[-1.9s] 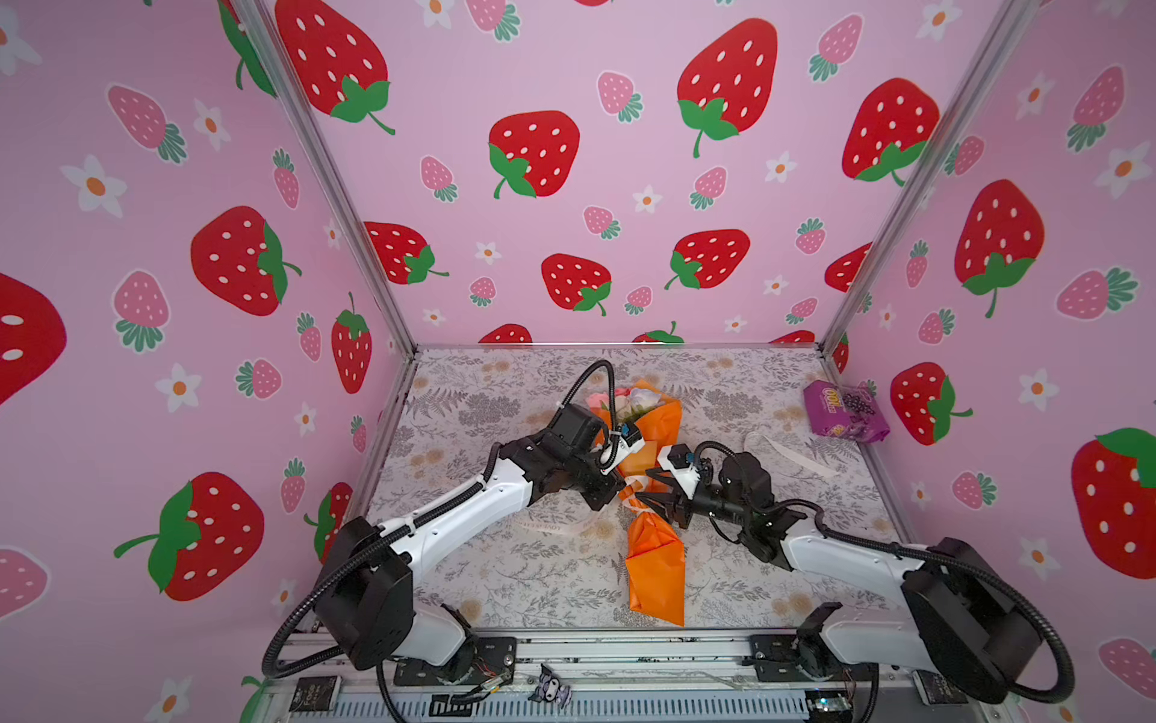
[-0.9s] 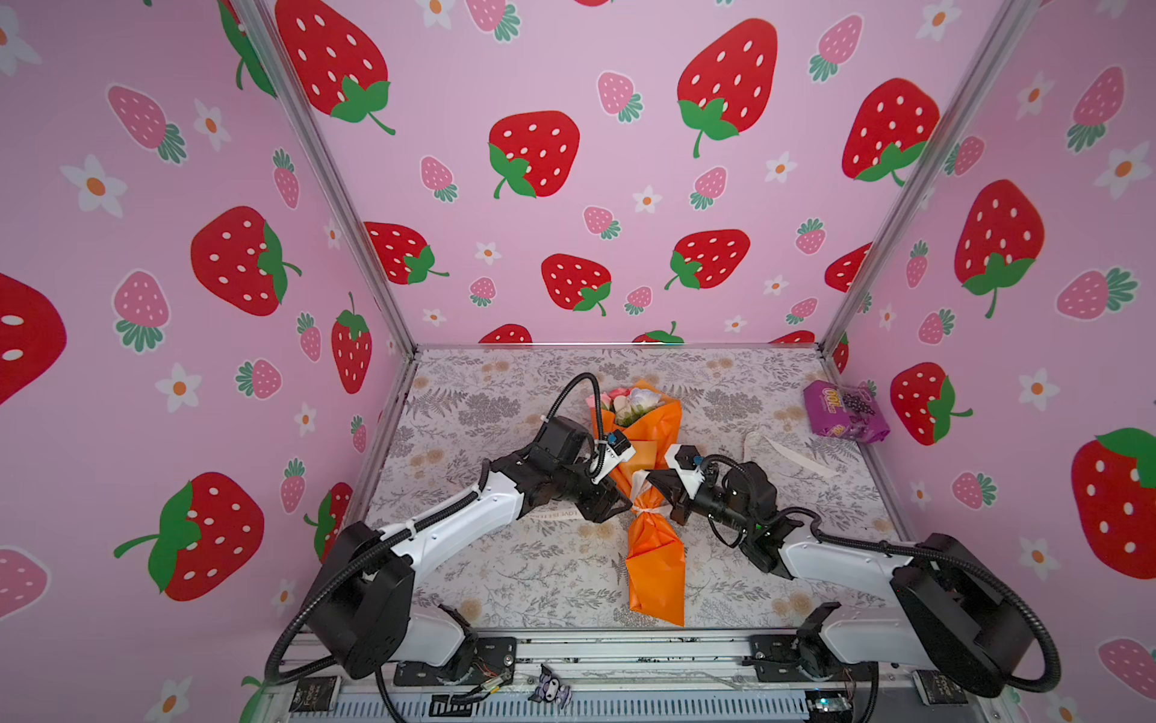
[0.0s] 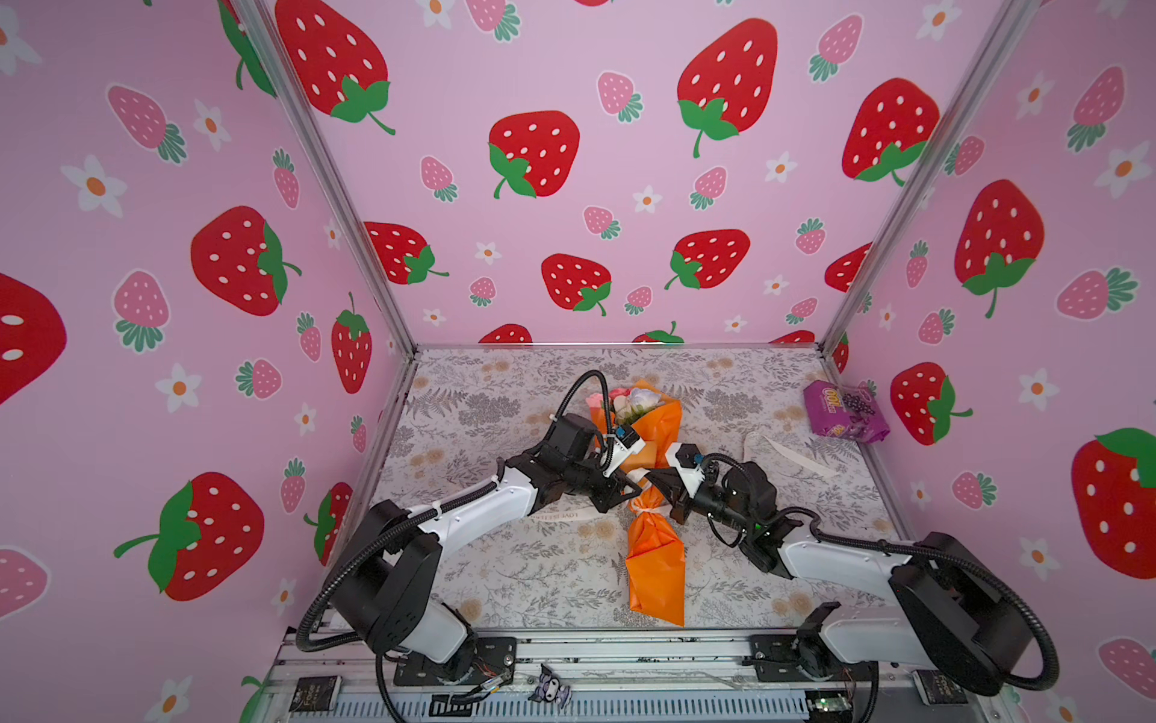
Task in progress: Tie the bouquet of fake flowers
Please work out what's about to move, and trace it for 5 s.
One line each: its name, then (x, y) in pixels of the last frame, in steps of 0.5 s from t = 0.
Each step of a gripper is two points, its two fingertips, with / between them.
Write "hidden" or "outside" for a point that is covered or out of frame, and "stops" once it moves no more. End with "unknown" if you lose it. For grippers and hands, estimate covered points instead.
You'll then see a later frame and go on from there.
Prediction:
cream ribbon: (650, 493) (650, 493) (645, 502) (639, 512) (643, 510) (639, 505) (633, 501) (634, 504) (625, 508) (614, 512) (611, 513)
right gripper: (648, 472)/(645, 479) (656, 470)/(645, 486) (697, 462)/(692, 474) (739, 454)/(739, 463) (741, 448)/(739, 457) (647, 415)/(650, 423) (608, 419)/(612, 426) (618, 441)/(623, 449) (630, 467)/(629, 478) (641, 492)/(632, 507) (633, 491)/(626, 503)

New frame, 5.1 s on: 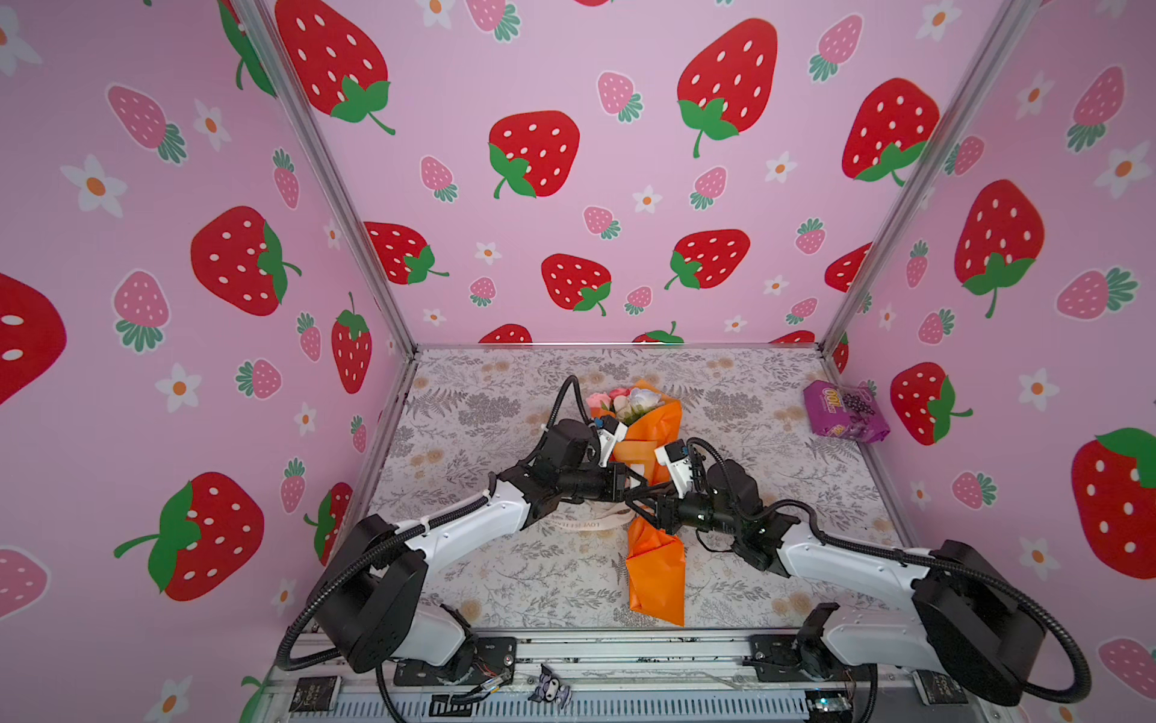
cream ribbon: (610, 513) (610, 513) (607, 512) (603, 512) (606, 509) (614, 505) (620, 507) (622, 508) (625, 508) (632, 522) (630, 521)
left gripper: (648, 479)/(645, 486) (632, 473)/(627, 483) (596, 467)/(589, 479) (582, 472)/(572, 482) (581, 478)/(572, 485) (595, 490)/(589, 496) (647, 529)/(641, 536) (685, 561)/(680, 568) (701, 568)/(695, 575) (609, 470)/(603, 484) (616, 466)/(607, 479)
right gripper: (630, 490)/(625, 501) (635, 489)/(632, 497) (636, 488)/(634, 495) (635, 487)/(633, 495) (635, 483)/(634, 491) (636, 476)/(634, 483) (638, 472)/(636, 479) (643, 470)/(641, 477) (643, 466)/(641, 474) (632, 479)/(630, 486) (607, 501)/(603, 508)

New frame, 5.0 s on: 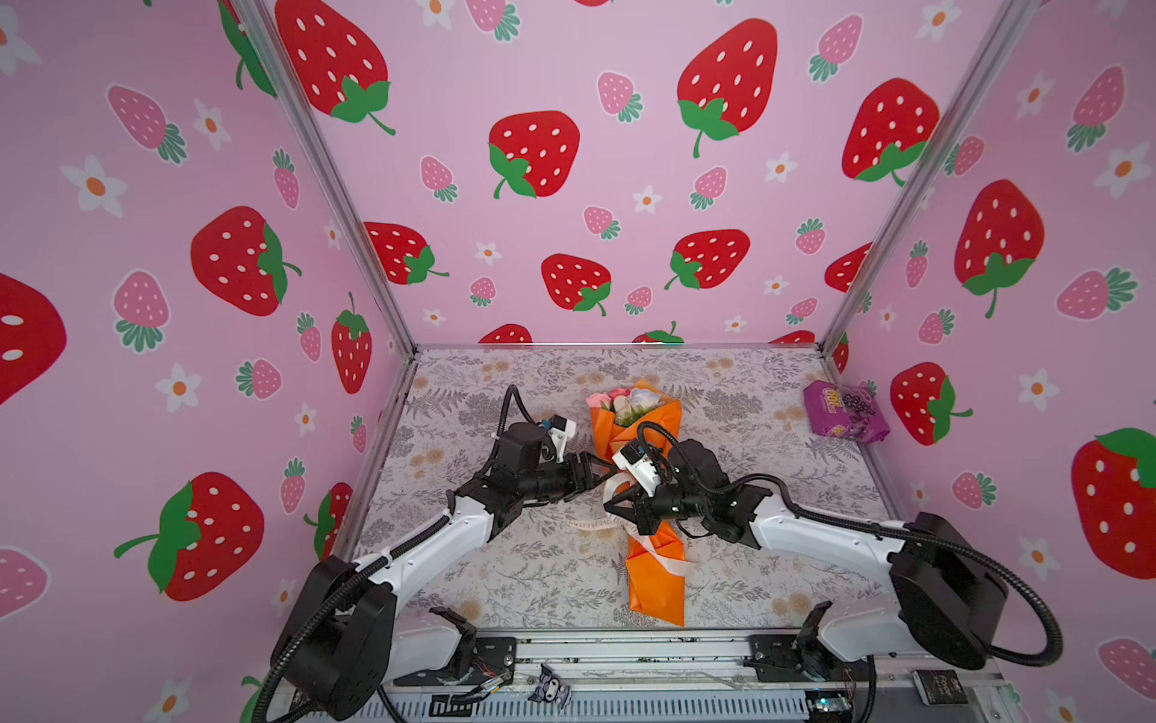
left gripper: (616, 466)/(607, 479) (614, 470)/(608, 480) (614, 479)/(610, 485) (613, 484)/(609, 489) (609, 487)/(606, 492) (603, 495)/(599, 500) (590, 517)/(587, 523) (589, 520)/(585, 527) (585, 513)/(582, 522) (585, 512)/(582, 522) (623, 484)/(616, 492)
right gripper: (607, 501)/(603, 508) (607, 505)/(606, 512) (616, 507)/(614, 515) (644, 524)/(640, 533) (657, 546)/(654, 555) (673, 537)/(672, 545) (687, 528)/(687, 538) (675, 525)/(676, 534) (659, 503)/(661, 512) (657, 499)/(659, 508) (668, 515)/(676, 528)

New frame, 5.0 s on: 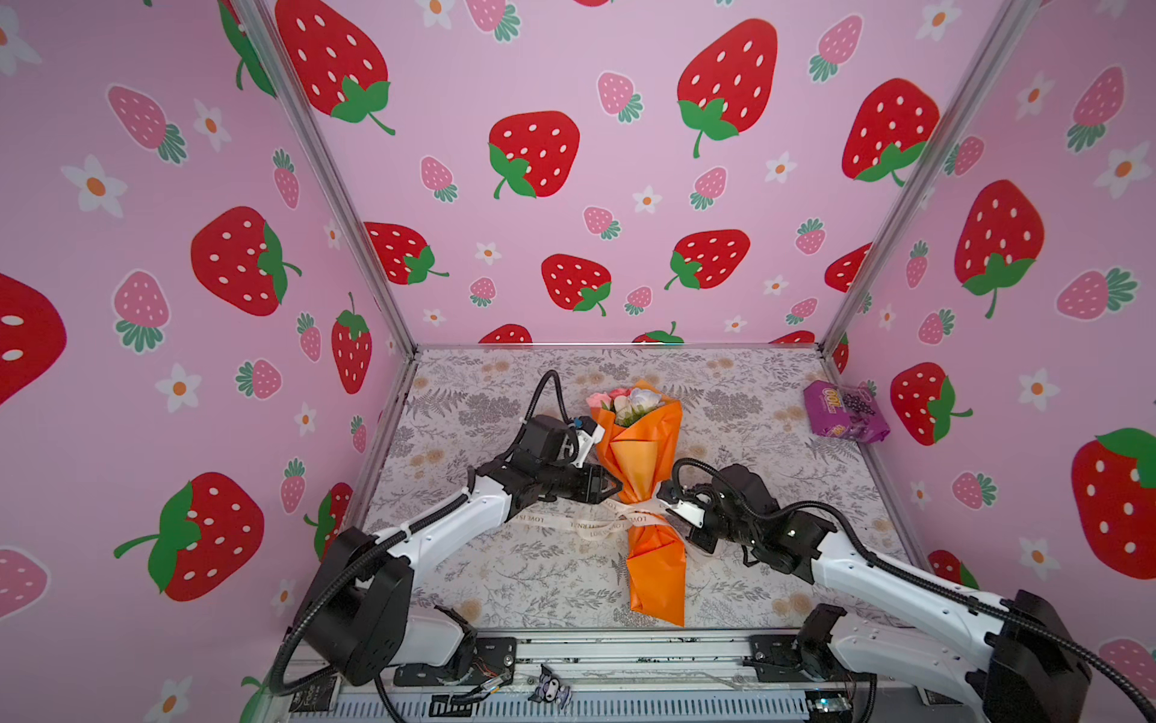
left gripper: (623, 484)/(616, 492) (657, 489)/(650, 496) (666, 499)/(658, 504) (670, 517)/(659, 519) (664, 522)/(653, 524) (663, 524)/(652, 526) (663, 528)/(650, 531) (661, 524)/(650, 528) (659, 522)/(650, 526) (656, 516)/(649, 519) (651, 503)/(644, 506)
right gripper: (668, 515)/(676, 528) (687, 533)/(689, 546) stops

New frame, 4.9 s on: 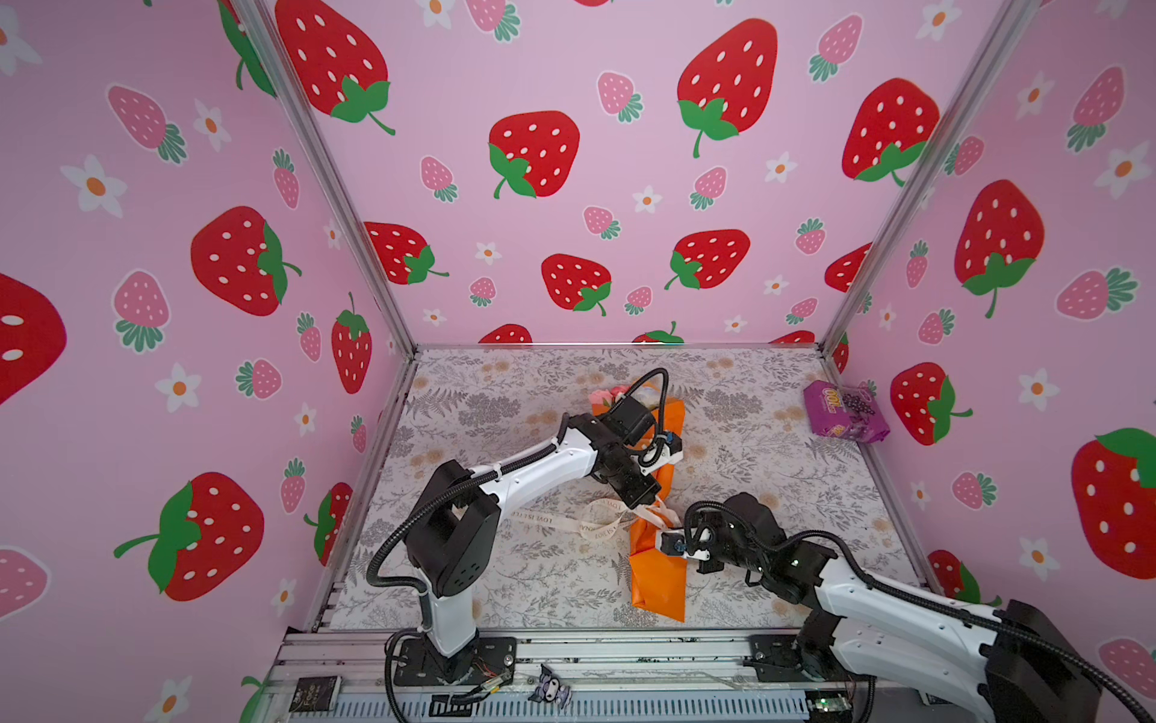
cream ribbon: (612, 517) (614, 515) (613, 515) (612, 515) (612, 515) (614, 512) (614, 509) (616, 508) (627, 512) (641, 510) (641, 506)
left gripper: (650, 504)/(643, 508) (656, 497)/(649, 500) (659, 487)/(653, 490) (656, 482)/(651, 485) (657, 482)/(652, 486) (659, 480)/(653, 483) (658, 474)/(653, 479) (656, 472)/(651, 477) (657, 475)/(652, 479) (656, 472)/(650, 477) (643, 474)/(638, 479)
right gripper: (683, 539)/(685, 551) (668, 522)/(674, 535) (646, 510)/(642, 523) (614, 514)/(611, 526) (595, 525)/(590, 537) (586, 528)/(581, 540) (590, 521)/(585, 533) (614, 517)/(611, 529) (667, 517)/(667, 526) (701, 519)/(701, 528) (706, 512)/(706, 522)

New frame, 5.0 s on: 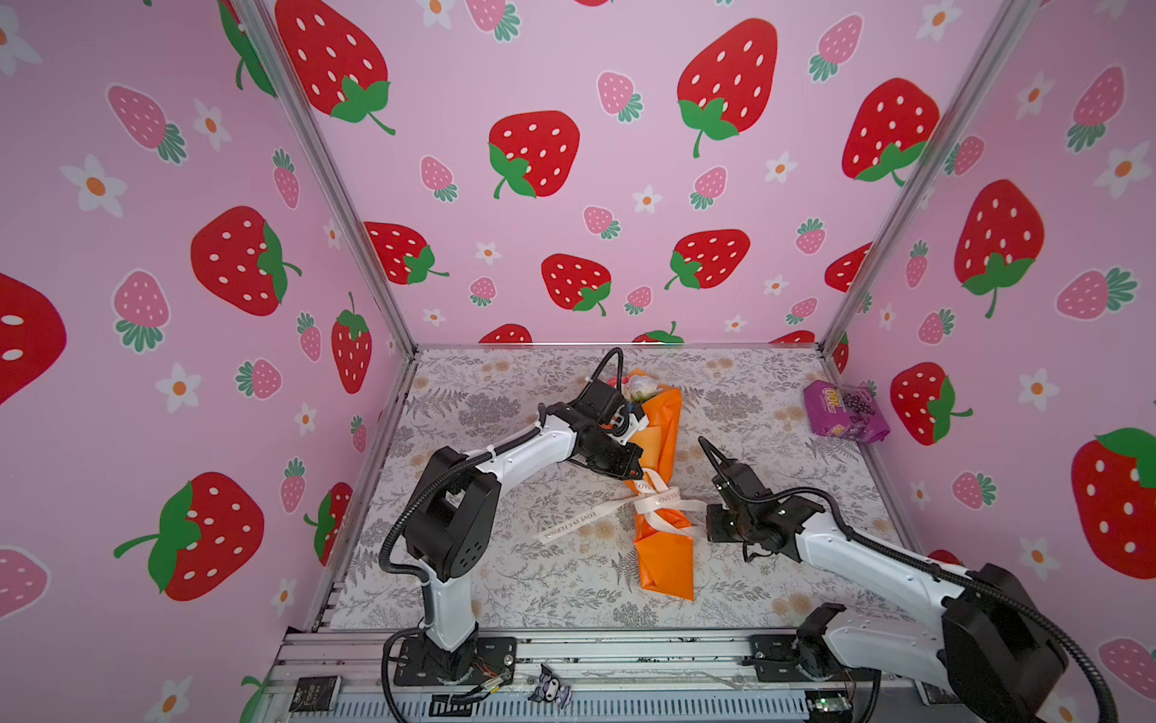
left gripper: (643, 474)/(638, 479) (644, 475)/(639, 480) (645, 475)/(639, 481) (634, 468)/(629, 474) (614, 474)/(607, 479) (610, 474)/(603, 479) (605, 474)/(598, 479) (615, 478)/(604, 487) (641, 497)/(627, 509) stops
right gripper: (706, 512)/(706, 522) (672, 515)/(668, 528) (656, 516)/(650, 529) (674, 510)/(674, 517) (688, 508)/(688, 515) (690, 495)/(690, 502) (695, 495)/(695, 502) (693, 488)/(693, 499) stops

